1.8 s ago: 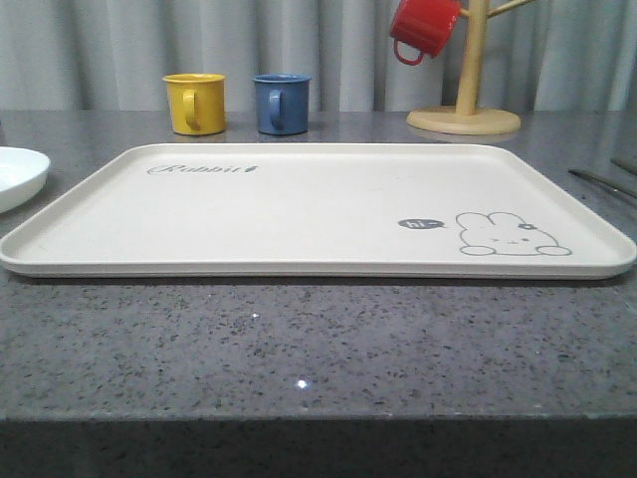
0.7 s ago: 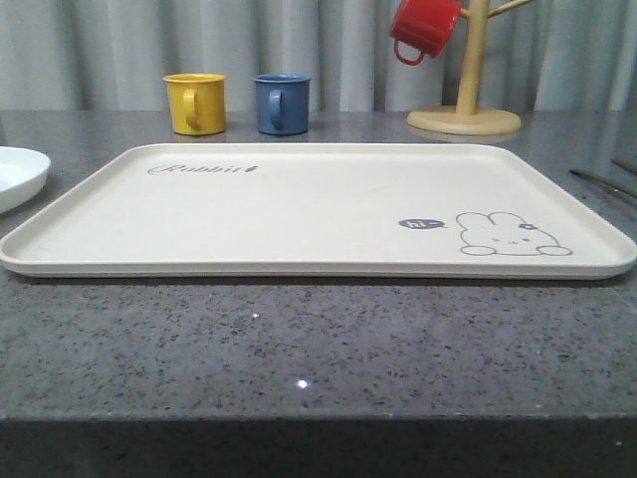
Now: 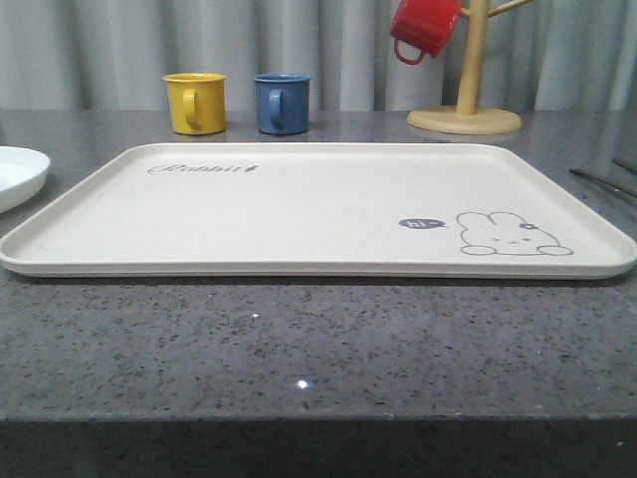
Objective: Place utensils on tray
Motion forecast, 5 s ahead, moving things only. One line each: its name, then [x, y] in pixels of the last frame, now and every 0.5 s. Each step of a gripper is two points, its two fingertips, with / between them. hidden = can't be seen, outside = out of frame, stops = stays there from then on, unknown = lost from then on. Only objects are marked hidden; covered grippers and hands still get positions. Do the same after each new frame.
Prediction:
white plate: [18, 177] [18, 177] [18, 177] [18, 177] [20, 177] [22, 152] [24, 83] [98, 76] [178, 149] [206, 194] [207, 200]
robot's left gripper: outside outside outside outside outside outside outside outside [96, 110]/[97, 110] [101, 146]/[107, 144] [80, 136]/[113, 125]

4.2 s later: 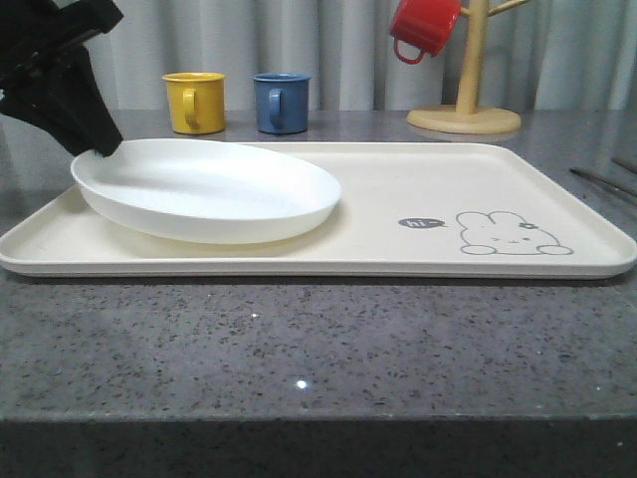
white plate: [206, 191] [206, 197] [207, 203] stops
metal fork: [607, 183] [607, 183] [607, 183] [607, 183] [607, 183] [607, 183] [607, 183] [607, 183] [601, 179] [563, 120] [454, 174]
robot's left gripper: [105, 139]/[106, 138] [87, 154]/[110, 146] [99, 78]/[131, 69] outside outside outside stops
robot's right gripper: outside outside outside outside outside outside outside outside outside [572, 119]/[581, 119] [444, 163]/[453, 165]

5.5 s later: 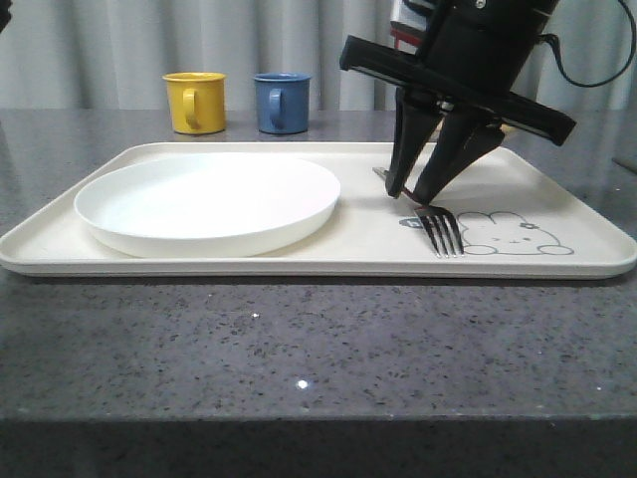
pair of metal chopsticks: [626, 165] [626, 165] [626, 165] [626, 165] [625, 165] [583, 173] [513, 188] [485, 199] [481, 207] [479, 212] [479, 212]
robot's right gripper: [406, 183]/[433, 192] [522, 60]/[565, 61] outside outside outside outside [503, 155]/[522, 160] [486, 191]/[522, 200] [623, 81]/outside outside outside

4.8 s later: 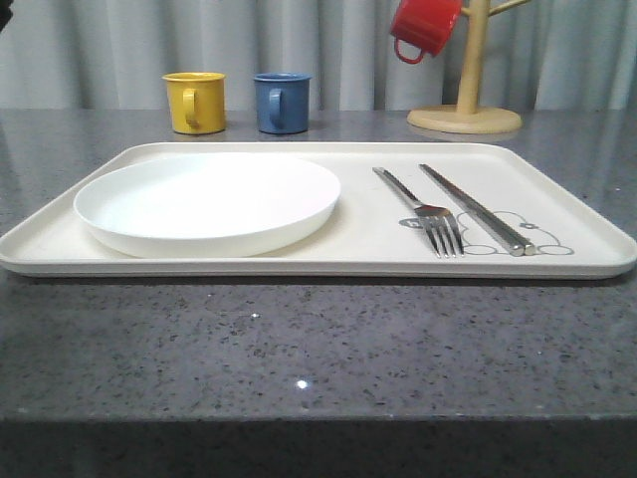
metal spoon: hidden hidden hidden hidden [585, 127] [530, 196] [532, 204] [533, 209] stops
robot's right gripper: outside outside outside outside [585, 120]/[595, 121] [517, 183]/[529, 186] [525, 146]/[557, 150] outside outside outside outside

